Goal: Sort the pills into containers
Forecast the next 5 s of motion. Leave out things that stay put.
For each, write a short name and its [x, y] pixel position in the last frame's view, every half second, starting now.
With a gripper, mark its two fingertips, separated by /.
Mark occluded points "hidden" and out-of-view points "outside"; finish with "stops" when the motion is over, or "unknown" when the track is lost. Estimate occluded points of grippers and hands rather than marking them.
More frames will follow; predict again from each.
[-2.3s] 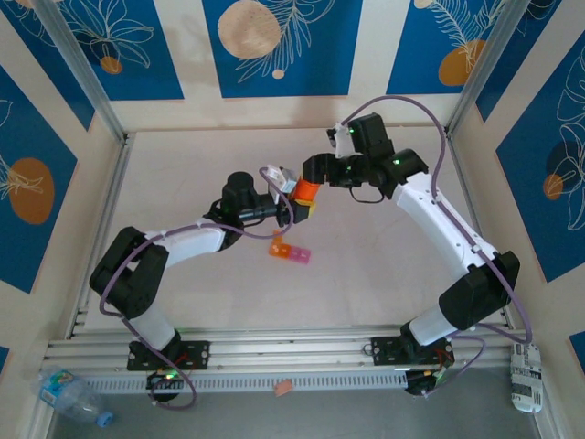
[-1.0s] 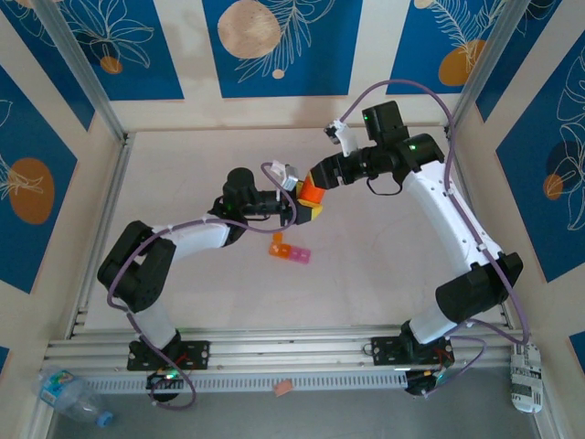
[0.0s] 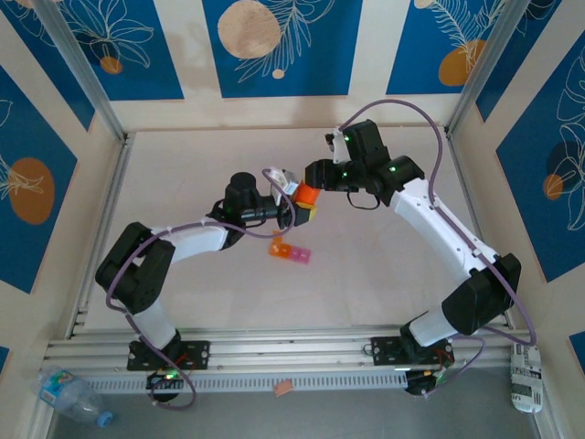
robot's right gripper: [306, 178]/[319, 178] [315, 159]/[337, 158] [309, 174]/[328, 167] [309, 177]/[319, 174] [306, 180]/[318, 180] [304, 174]/[321, 176] [318, 161]/[339, 158] [309, 174]/[327, 167] [310, 177]/[320, 173] [302, 180]/[315, 179] [305, 174]/[328, 175]

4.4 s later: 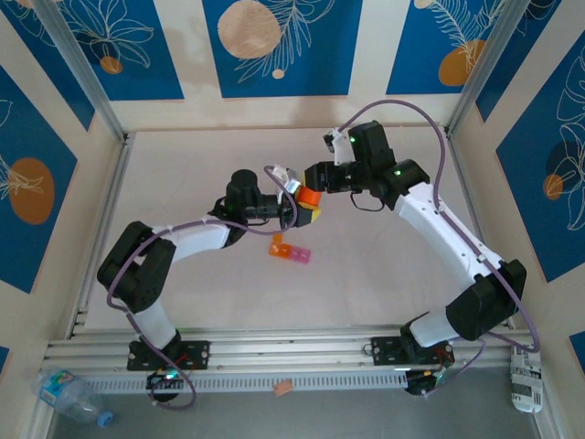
orange pill bottle: [310, 195] [311, 186] [314, 181] [315, 183] [315, 184] [312, 185] [314, 184] [314, 184] [314, 191] [318, 226] [320, 247]
orange and pink pill organizer: [289, 252] [289, 252] [289, 252] [289, 252] [289, 252] [289, 252] [289, 252] [289, 252] [285, 256] [267, 276] [252, 293]
robot's left gripper: [317, 198]/[321, 210] [316, 195]/[321, 207] [324, 188]/[327, 201] [327, 193]/[328, 205] [325, 194]/[327, 205] [323, 196]/[325, 206] [324, 193]/[326, 205] [326, 194]/[327, 205] [326, 195]/[327, 206] [321, 188]/[325, 209] [312, 187]/[321, 212]
robot's right gripper: [305, 179]/[317, 178] [302, 177]/[322, 177] [320, 167]/[340, 161] [312, 178]/[328, 170] [313, 177]/[323, 173] [310, 177]/[322, 176] [315, 173]/[336, 170] [314, 181]/[332, 175] [305, 185]/[318, 180] [314, 181]/[319, 179] [320, 188]/[338, 188]

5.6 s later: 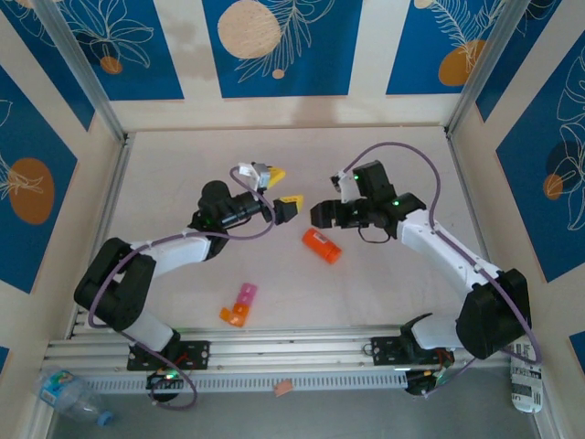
orange and pink pill organizer: [241, 305] [241, 305] [241, 305] [243, 300] [244, 295] [261, 268] [265, 262] stops
robot's left gripper: [285, 173]/[301, 195] [244, 167]/[272, 179] [216, 175]/[248, 182] [204, 178]/[238, 182] [201, 177]/[234, 181] [202, 177]/[235, 181] [198, 182]/[231, 182] [205, 185]/[236, 185] [214, 184]/[244, 184] [240, 183]/[268, 184] [254, 188]/[281, 191]
robot's right gripper: [312, 218]/[331, 216] [270, 279]/[289, 266] [247, 309]/[266, 283] [238, 313]/[256, 286] [240, 306]/[259, 280] [256, 268]/[278, 250] [254, 241]/[280, 226] [299, 257]/[328, 259] [294, 264]/[322, 272] [304, 243]/[329, 257] [307, 221]/[330, 237]

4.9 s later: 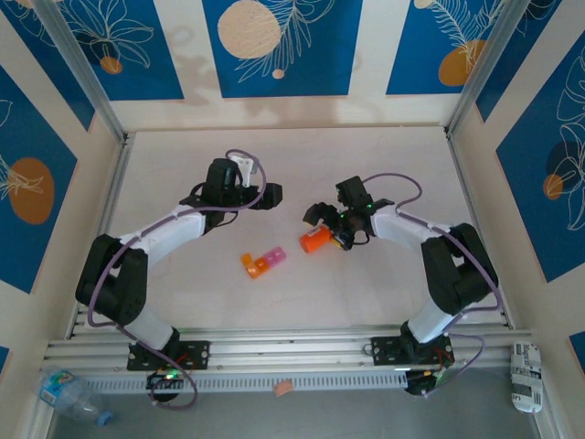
orange pill bottle: [316, 239] [318, 239] [319, 239] [318, 237] [315, 236] [315, 237] [319, 242] [332, 250] [347, 258] [357, 260] [361, 254]
robot's left gripper: [254, 188]/[281, 191] [252, 187]/[279, 189] [246, 185]/[273, 187] [241, 184]/[268, 187] [236, 189]/[263, 191] [235, 188]/[262, 191] [234, 188]/[261, 192] [233, 186]/[261, 191] [232, 190]/[259, 195] [234, 192]/[261, 198] [235, 193]/[263, 199]
robot's right gripper: [307, 223]/[330, 240] [301, 221]/[326, 234] [307, 230]/[330, 234] [317, 225]/[322, 225] [312, 220]/[338, 224] [304, 227]/[326, 229] [307, 234]/[322, 234] [321, 226]/[336, 228] [328, 243]/[345, 244] [346, 258]/[361, 260] [360, 252]/[375, 253]

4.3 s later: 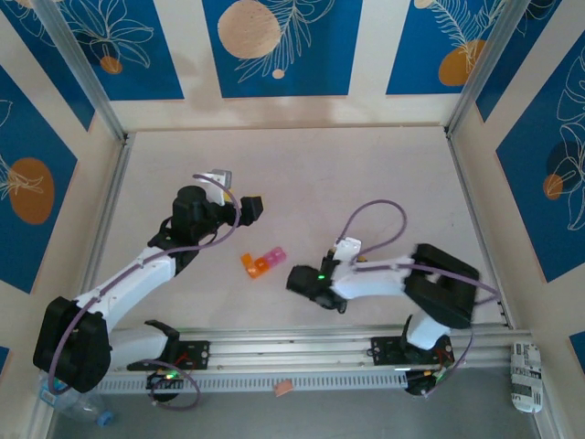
orange pill bottle: [356, 262] [359, 257] [363, 251] [356, 233] [342, 211] [324, 193] [306, 185] [307, 209] [313, 222] [318, 226] [318, 230]
robot's left gripper: [232, 191]/[259, 196] [235, 193]/[262, 199] [235, 194]/[263, 200] [236, 197]/[264, 204] [219, 197]/[251, 202] [199, 194]/[232, 196] [193, 191]/[226, 191] [202, 189]/[233, 190] stops
robot's right gripper: [342, 251]/[359, 257] [356, 254]/[371, 254] [364, 249]/[380, 251] [355, 231]/[371, 235] [336, 204]/[351, 212] [318, 176]/[332, 186] [304, 162]/[319, 169] [301, 200]/[317, 198] [306, 210]/[322, 208] [312, 217]/[328, 217] [310, 221]/[326, 221]

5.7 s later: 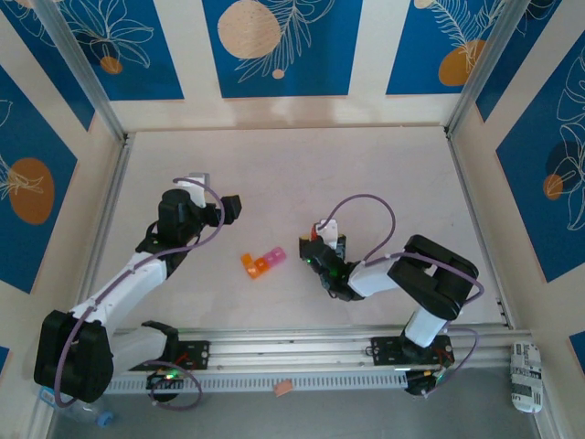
robot's left gripper: [205, 195]/[235, 196] [204, 196]/[234, 197] [197, 207]/[228, 204] [196, 227]/[221, 223] [214, 234]/[223, 232] [227, 243]/[234, 242] [240, 255]/[245, 254] [245, 263]/[250, 262] [247, 265]/[250, 265] stops
robot's right gripper: [308, 236]/[332, 234] [309, 223]/[339, 221] [282, 220]/[293, 218] [267, 246]/[268, 246] [260, 260]/[260, 260] stops

